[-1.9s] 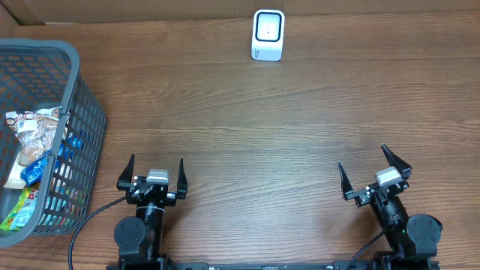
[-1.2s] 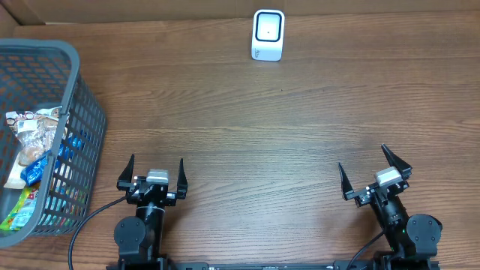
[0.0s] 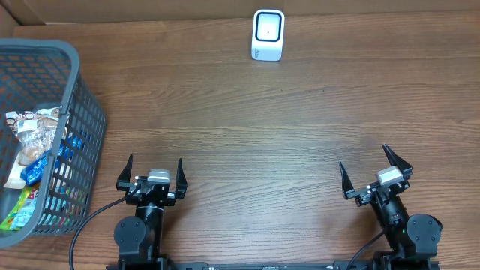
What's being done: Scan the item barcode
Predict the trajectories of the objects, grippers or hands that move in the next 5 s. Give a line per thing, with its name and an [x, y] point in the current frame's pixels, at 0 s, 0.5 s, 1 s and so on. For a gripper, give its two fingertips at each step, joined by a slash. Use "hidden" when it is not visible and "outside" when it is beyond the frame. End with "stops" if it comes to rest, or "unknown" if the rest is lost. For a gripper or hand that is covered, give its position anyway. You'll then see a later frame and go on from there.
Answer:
blue snack packet: [49, 160] hidden hidden hidden hidden [49, 160] [49, 160] [49, 160] [51, 160] [57, 126] [65, 83]
robot's left gripper: [135, 156]/[176, 160] [144, 156]/[185, 162] [142, 138]/[184, 147] [128, 99]/[173, 106] [153, 90]/[190, 91] outside/[26, 77] outside/[20, 121] [29, 176]/[50, 146] [48, 179]/[56, 153] [62, 167]/[62, 167] outside
robot's right gripper: [339, 163]/[380, 146] [335, 164]/[375, 145] [339, 155]/[381, 129] [341, 99]/[376, 82] [335, 85]/[367, 75] [335, 83]/[368, 73] [335, 85]/[368, 76] stops

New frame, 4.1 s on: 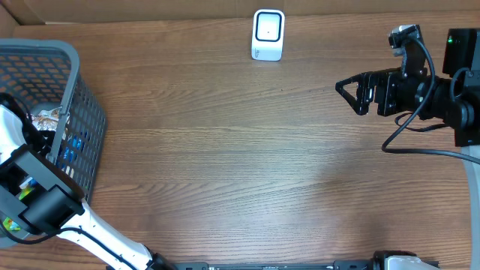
blue snack packet: [51, 160] [59, 117] [67, 74] [75, 32] [209, 97] [248, 134] [235, 149] stops
robot's left gripper: [52, 179]/[59, 155] [60, 165]/[60, 165] outside [75, 19]/[75, 19] [200, 83]/[200, 83] [243, 127]/[243, 127] [227, 143]/[239, 138] [208, 95]/[240, 80] [57, 73]/[91, 40] outside/[17, 102] [13, 152]/[37, 120]

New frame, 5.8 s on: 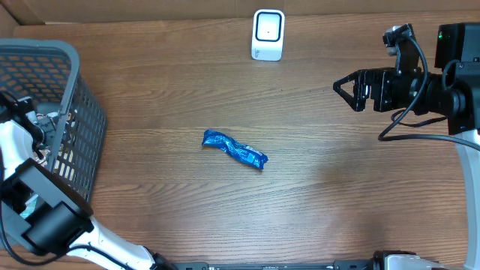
beige and brown snack pouch: [38, 149] [39, 149] [29, 127] [39, 106] [110, 135] [182, 164] [207, 178] [204, 181] stops
robot's left gripper: [29, 148]/[65, 134] [62, 140]/[63, 140] [44, 126]/[45, 125] [5, 63]/[7, 62] [151, 65]/[153, 64] [211, 146]/[220, 145] [195, 128]/[222, 124] [79, 102]/[112, 83] outside [24, 212]/[39, 172] [41, 228]/[53, 191]

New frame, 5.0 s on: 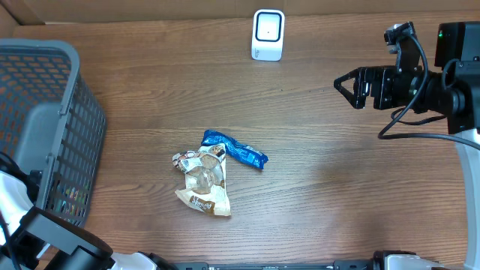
beige and brown snack pouch: [204, 181] [204, 181] [204, 181] [204, 181] [204, 181] [204, 181] [195, 186] [188, 190] stops
green Haribo candy bag: [39, 207] [33, 190] [27, 173] [69, 163] [144, 157] [220, 152] [237, 156] [239, 160] stops
robot's left gripper: [41, 228]/[53, 191] [50, 227]/[58, 199] [56, 197]/[57, 195] outside [142, 91]/[144, 91] [229, 146]/[231, 146] [229, 139]/[248, 139] [188, 72]/[210, 67] [178, 78]/[201, 72] [173, 75]/[190, 71] [155, 71]/[174, 66]
robot's right gripper: [335, 85]/[367, 80] [335, 85]/[367, 80] [335, 86]/[367, 81] [334, 85]/[367, 80] [334, 85]/[367, 80] [334, 86]/[367, 81] [334, 86]/[367, 81] [325, 85]/[352, 85] [273, 115]/[289, 116] [238, 140]/[255, 140] [228, 156]/[245, 155]

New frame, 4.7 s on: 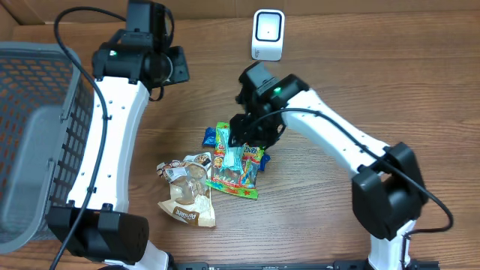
small teal packet: [234, 148] [234, 148] [240, 147] [247, 146] [248, 147] [249, 147] [260, 144] [280, 139] [287, 137] [291, 133] [303, 124]
robot's left gripper: [163, 72]/[180, 68] [153, 72]/[176, 67] [144, 78]/[184, 69] stops
robot's right gripper: [229, 147]/[247, 147] [231, 156]/[241, 156] [247, 150]/[247, 150] [271, 118]/[271, 118] [259, 133]/[284, 135] [249, 153]/[263, 155] [264, 146]/[264, 146] [288, 121]/[297, 119] [284, 122]/[284, 122] [286, 140]/[286, 140] [297, 137]/[298, 137]

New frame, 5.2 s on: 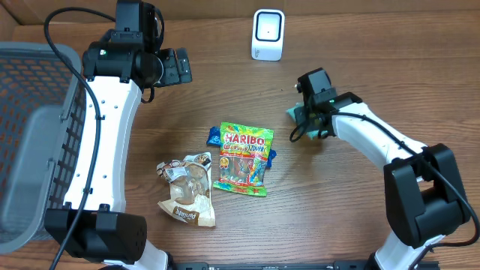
small teal packet: [308, 120] [310, 117] [311, 116] [307, 111] [302, 116] [303, 115] [301, 111] [308, 106] [297, 78] [286, 50] [275, 22]
robot's right gripper: [310, 118]/[310, 118] [315, 98]/[338, 105] [308, 120]/[323, 133] [314, 120]/[318, 123] [313, 124]/[325, 124] [312, 111]/[326, 115] [308, 113]/[313, 115] [320, 106]/[321, 106] [301, 65]/[302, 65] [299, 58]/[299, 57] [296, 21]/[296, 21]

